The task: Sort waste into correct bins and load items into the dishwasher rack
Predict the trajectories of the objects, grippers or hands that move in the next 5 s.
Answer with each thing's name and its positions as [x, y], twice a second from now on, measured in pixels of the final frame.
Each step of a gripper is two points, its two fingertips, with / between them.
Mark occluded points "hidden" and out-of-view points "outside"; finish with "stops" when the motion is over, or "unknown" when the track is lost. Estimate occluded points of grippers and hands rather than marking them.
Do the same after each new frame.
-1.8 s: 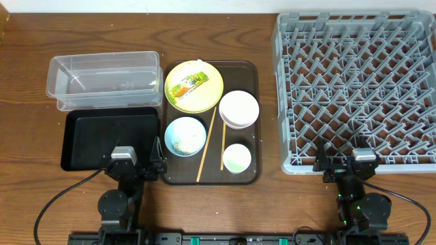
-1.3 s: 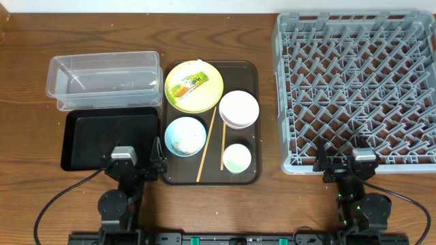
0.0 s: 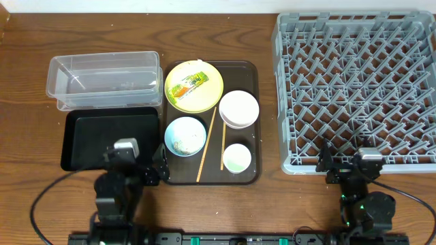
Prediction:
green and yellow snack wrapper: [188, 86] [188, 86] [188, 86] [188, 86] [188, 86] hidden hidden hidden hidden [134, 86] [133, 84]
robot's left gripper: [130, 148]/[163, 146] [127, 129]/[162, 122] [130, 121]/[164, 113] [162, 68]/[195, 79] [179, 78]/[205, 91] [186, 93]/[200, 99] [192, 94]/[193, 95] [163, 63]/[163, 63] [127, 64]/[130, 63] [129, 66]/[143, 64] [173, 55]/[196, 63]
robot's right gripper: [324, 139]/[362, 140] [328, 130]/[367, 132] [324, 122]/[361, 124] [323, 120]/[360, 123] stops

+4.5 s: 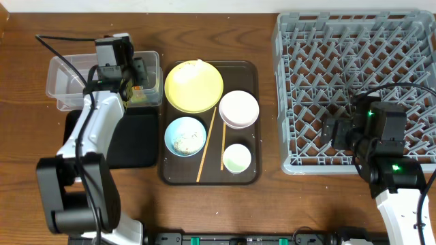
crumpled white tissue: [189, 70] hidden hidden hidden [189, 69] hidden hidden [114, 95] stops
robot's left gripper: [129, 66]/[143, 64] [173, 55]/[196, 63] [179, 64]/[199, 72] [182, 76]/[195, 81] [184, 89]/[185, 89] [164, 67]/[165, 67] [116, 72]/[123, 67] [113, 83]/[134, 70] [166, 116]/[195, 111] [197, 135]/[213, 135] [203, 138]/[207, 138]

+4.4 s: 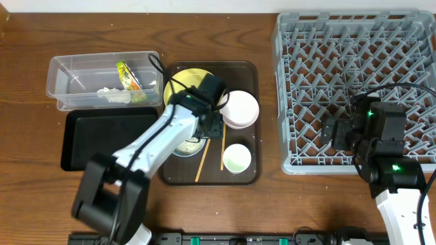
light blue bowl: [185, 136] [185, 135] [185, 133] [173, 129] [153, 124] [140, 123] [131, 123] [125, 122] [128, 122] [155, 129] [181, 135]
leftover rice: [187, 142] [187, 141] [187, 139] [174, 134] [150, 131] [135, 135] [128, 142] [124, 146] stops
robot's left gripper: [195, 132]/[215, 132] [202, 138]/[207, 138] [203, 137]/[204, 137] [200, 125]/[200, 125] [162, 111]/[163, 110] [139, 117]/[139, 116] [120, 113]/[120, 113] [118, 111]/[117, 111] [116, 110]/[116, 110] [151, 108]/[151, 108] [198, 135]/[199, 135]

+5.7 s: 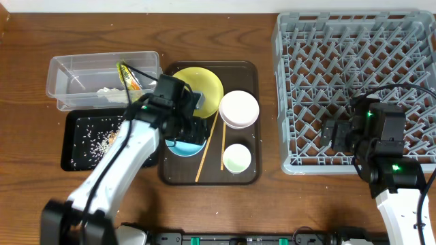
light blue bowl: [185, 137] [185, 137] [185, 137] [169, 129] [146, 117] [133, 114] [145, 117] [166, 125] [181, 136] [188, 144] [190, 143]
robot's left gripper: [193, 131]/[210, 134] [203, 138]/[220, 144] [201, 141]/[210, 143] [197, 127]/[198, 127] [151, 101]/[152, 101] [128, 104]/[128, 103] [134, 103]/[134, 103] [192, 132]/[193, 132] [198, 138]/[209, 140] [213, 138]/[228, 143] [222, 156]/[232, 160]

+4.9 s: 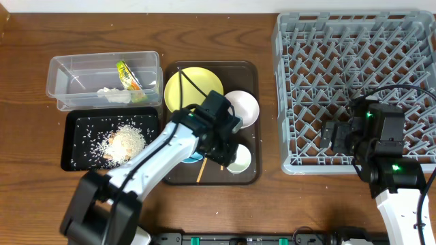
white cup: [236, 158] [233, 154] [218, 103] [220, 98] [228, 104] [227, 104] [225, 105] [233, 102] [251, 92] [276, 91] [314, 107]
robot's left gripper: [222, 154]/[234, 160] [225, 150]/[226, 150] [204, 92]/[205, 92] [223, 105]/[223, 105] [226, 107]/[226, 107] [226, 108]/[226, 108] [226, 109]/[226, 106] [215, 103]/[217, 98] [188, 95]/[191, 89] [165, 117]/[176, 112] [155, 116]/[167, 112]
robot's right gripper: [322, 124]/[359, 128] [323, 123]/[359, 126] [285, 111]/[312, 103] [236, 124]/[249, 103] [228, 121]/[234, 96] [229, 116]/[234, 99] [229, 117]/[233, 101] [234, 114]/[239, 100] [255, 100]/[261, 89] [276, 86]/[288, 81] [345, 103]/[366, 107]

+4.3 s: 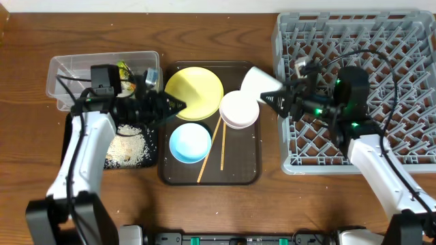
white cup: [261, 85] [299, 101] [337, 116] [366, 129] [360, 131] [360, 131] [360, 131] hidden [360, 131] stops
robot's left gripper: [177, 112]/[184, 106] [156, 116]/[168, 112] [155, 116]/[167, 113] [155, 116]/[167, 113] [150, 123]/[165, 118] [146, 125]/[161, 121] stops
robot's right gripper: [263, 93]/[272, 86] [317, 85]/[335, 86] [368, 120]/[391, 126] [360, 126]/[382, 133] [349, 122]/[382, 131] [314, 102]/[326, 101] [351, 125]/[351, 125] [360, 140]/[360, 140] [360, 139]/[360, 139] [369, 129]/[369, 129] [383, 123]/[386, 124]

